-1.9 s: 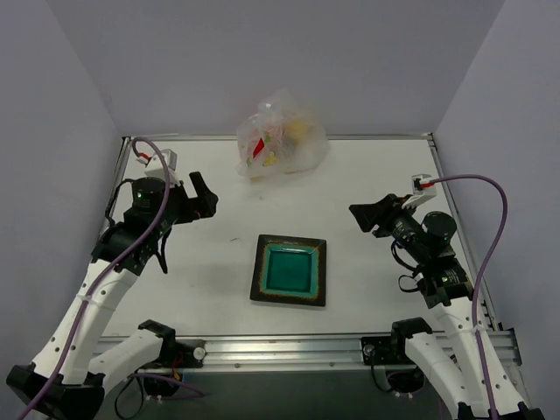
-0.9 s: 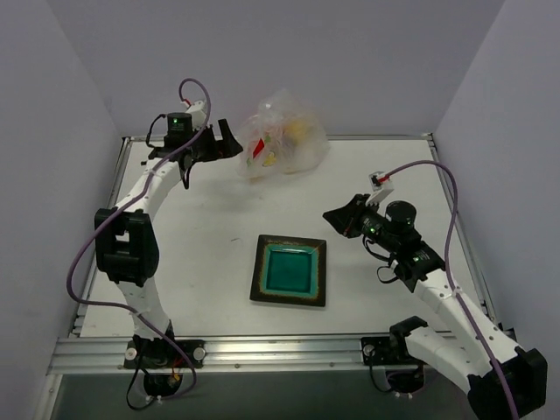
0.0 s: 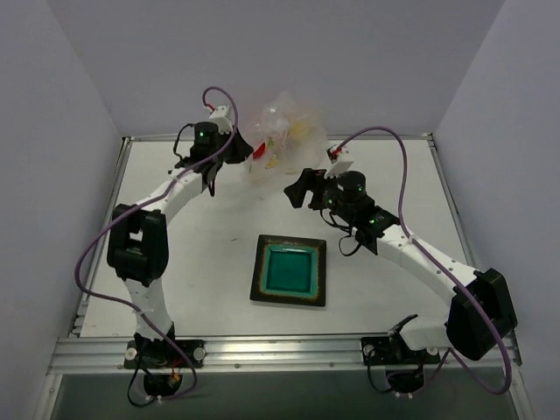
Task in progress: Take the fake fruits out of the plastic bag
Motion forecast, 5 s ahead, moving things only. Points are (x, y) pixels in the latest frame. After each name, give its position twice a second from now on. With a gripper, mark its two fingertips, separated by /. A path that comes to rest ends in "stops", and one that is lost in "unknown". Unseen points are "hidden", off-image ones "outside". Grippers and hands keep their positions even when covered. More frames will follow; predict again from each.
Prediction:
translucent plastic bag: (283, 141) (291, 151) (292, 166) (284, 169) (293, 179) (302, 184) (305, 185) (304, 182) stops
dark red fake apple: (287, 146) (288, 160) (280, 179) (286, 177) (284, 178) (297, 187) (305, 191) (302, 187) hidden (298, 190) (297, 189)
red fake tomato: (262, 150) (269, 167) (261, 189) (259, 193) (265, 179) (272, 194) (276, 200) (279, 199) hidden (277, 195) (275, 194)
yellow fake pear: (297, 132) (295, 143) (283, 163) (285, 164) (283, 164) (299, 174) (306, 175) (306, 177) hidden (306, 174) (304, 176)
orange fake fruit: hidden hidden (266, 172) (265, 174) (263, 172) (280, 178) (287, 179) (282, 177) stops
robot's left gripper: (254, 147)/(254, 147) (268, 175)/(268, 175) (254, 174)/(254, 174) (249, 185)/(249, 185) (247, 204)/(247, 204) (250, 203)/(250, 203) (245, 211)/(259, 205) (239, 203)/(263, 202) (306, 205)/(308, 205) (270, 168)/(272, 168) (247, 172)/(266, 174)
robot's right gripper: (286, 190)/(307, 188) (297, 162)/(324, 161) (322, 167)/(351, 169) (316, 182)/(324, 182) (330, 203)/(330, 203) (342, 203)/(342, 203) (341, 208)/(341, 208) (342, 200)/(342, 200) (342, 198)/(342, 198) (340, 197)/(340, 197) (336, 195)/(336, 195)

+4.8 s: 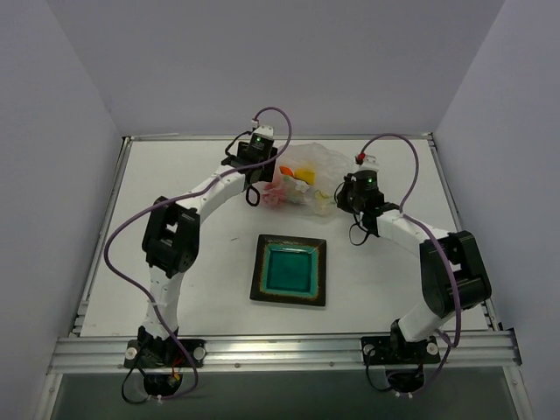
robot's left gripper: (250, 170)/(266, 172) (256, 191)/(260, 191) (265, 178)/(265, 178) (263, 192)/(263, 192) (259, 205)/(259, 205) (264, 213)/(264, 213) (266, 206)/(266, 206) (261, 207)/(274, 206) (279, 206)/(297, 208) (268, 201)/(287, 200) (277, 199)/(278, 199)
robot's right gripper: (338, 196)/(338, 196) (333, 196)/(342, 197) (321, 183)/(324, 183) (295, 183)/(295, 183) (300, 144)/(300, 144) (298, 162)/(307, 162) (292, 192)/(306, 189) (307, 210)/(309, 210) (305, 209)/(306, 209) (303, 216)/(303, 216) (300, 218)/(301, 218)

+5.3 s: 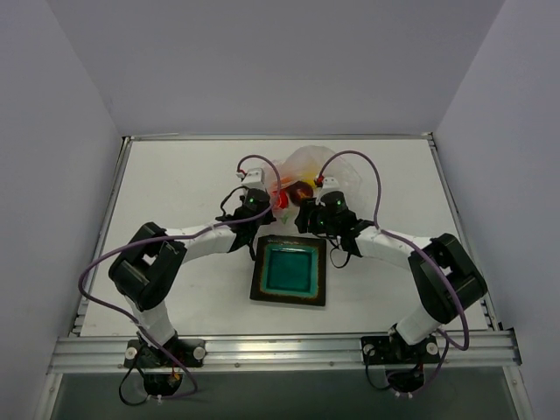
translucent plastic bag: (314, 186) (314, 190) (313, 191) (310, 191) (313, 190) (313, 191) (313, 191) (310, 192) (302, 194) (298, 193) (296, 193)
dark red fake apple: (300, 192) (299, 196) (300, 197) (300, 196) (295, 203) (282, 235) (276, 259) (275, 261) stops
robot's left gripper: (272, 208)/(272, 208) (278, 206)/(278, 206) (278, 210)/(278, 210) (279, 211)/(279, 211) (277, 209)/(277, 209) (276, 206)/(276, 206) (276, 206)/(276, 206) (271, 209)/(271, 209) (263, 214)/(263, 214) (260, 213)/(260, 213) (257, 215)/(257, 215)
robot's right gripper: (296, 222)/(309, 221) (295, 199)/(303, 198) (289, 192)/(314, 190) (291, 196)/(309, 195) (290, 201)/(308, 199) (275, 255)/(293, 248) (268, 267)/(292, 259) (287, 216)/(289, 216) (271, 206)/(276, 206) (261, 201)/(285, 198) (262, 198)/(282, 197)

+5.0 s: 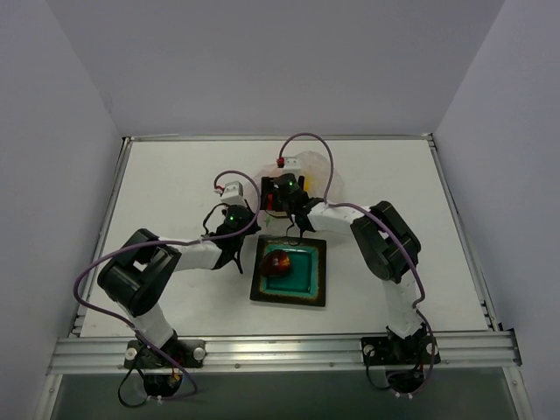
translucent plastic bag: (296, 192) (303, 196) (307, 197) (312, 194) stops
red fake tomato: (274, 201) (278, 203) (285, 204) (293, 203) (296, 199) (297, 198) (297, 206) (300, 222) (310, 259) stops
yellow fake pear: (302, 183) hidden hidden hidden hidden hidden hidden (315, 184) stops
robot's left gripper: (257, 215)/(257, 215) (259, 215)/(259, 215) (262, 215)/(263, 215) (261, 211)/(276, 209) (270, 210)/(270, 210) (266, 213)/(266, 213) (266, 211)/(266, 211) (267, 212)/(267, 212) (268, 210)/(269, 210) (261, 214)/(277, 213) (263, 208)/(281, 207)
robot's right gripper: (262, 198)/(282, 197) (265, 193)/(285, 191) (273, 201)/(294, 198) (278, 205)/(303, 202) (281, 200)/(307, 199) (285, 198)/(308, 198) (290, 190)/(306, 190) (294, 225)/(310, 221) (304, 260)/(320, 257) (303, 245)/(311, 243) (307, 195)/(310, 195)

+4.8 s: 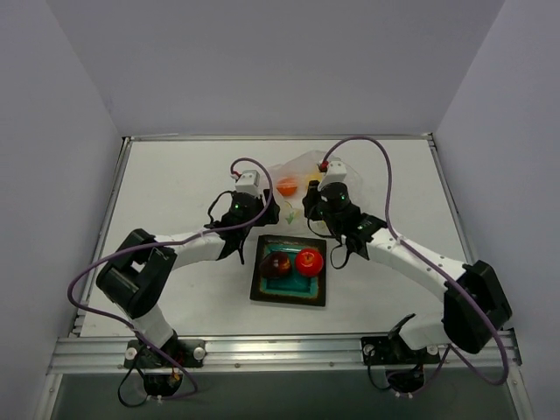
translucent plastic bag: (313, 192) (315, 188) (317, 180) (317, 178) (316, 177) (318, 173) (315, 177) (312, 179) (309, 180) stops
yellow fake pear: (315, 184) (313, 182) (315, 179) (315, 176) (314, 174) (312, 172) (307, 177) (301, 181) (292, 184) (280, 254) (282, 282)
orange fake fruit: (287, 186) (287, 186) (289, 180) (288, 178) stops
robot's left gripper: (263, 207)/(280, 207) (265, 206)/(282, 206) (276, 187)/(294, 187) (276, 191)/(294, 192) (275, 192)/(293, 193) (276, 181)/(294, 181) (269, 185)/(290, 185) (265, 196)/(286, 196) (260, 185)/(281, 184) (235, 180)/(259, 177) (224, 201)/(250, 198)
robot's right gripper: (304, 201)/(307, 200) (315, 180)/(319, 180) (312, 166)/(322, 166) (309, 165)/(321, 164) (308, 156)/(315, 155) (304, 158)/(317, 157) (305, 166)/(313, 166) (299, 167)/(306, 167) (293, 177)/(300, 176) (274, 254)/(281, 249) (285, 288)/(293, 284)

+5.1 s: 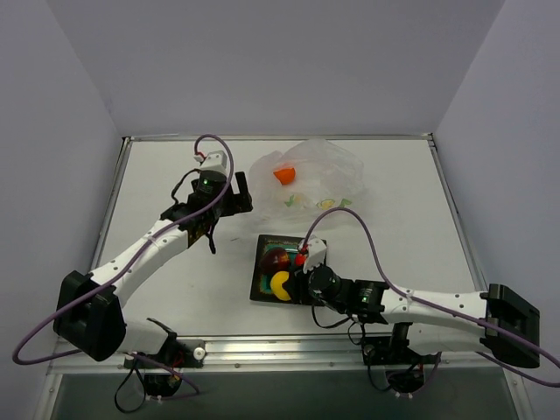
translucent plastic bag: (305, 182) (305, 182) (304, 182) (302, 181) (297, 178) (291, 175) (282, 177) (278, 179) (285, 178) (282, 177) (287, 182)
dark red fake apple: (275, 261) (272, 250) stops
orange fake fruit: (284, 175) (284, 175) (284, 175) (283, 174) (278, 170) (272, 167) (262, 167) (263, 170) (266, 168) (268, 166) (272, 175)
robot's left gripper: (224, 201)/(251, 198) (227, 201)/(254, 197) (239, 178)/(268, 179) (259, 175)/(267, 176) (263, 180)/(263, 180) (263, 174)/(263, 174) (244, 175)/(244, 175) (237, 181)/(237, 181) (235, 169)/(256, 165) (249, 176)/(253, 176) (265, 186)/(265, 186)
robot's right gripper: (284, 286)/(292, 281) (269, 280)/(288, 270) (289, 241)/(297, 238) (307, 188)/(318, 187) (285, 177)/(296, 176) (266, 172)/(289, 168) (273, 183)/(273, 183) (292, 191)/(293, 190) (278, 183)/(282, 182) (280, 184)/(289, 182) (280, 187)/(300, 182)

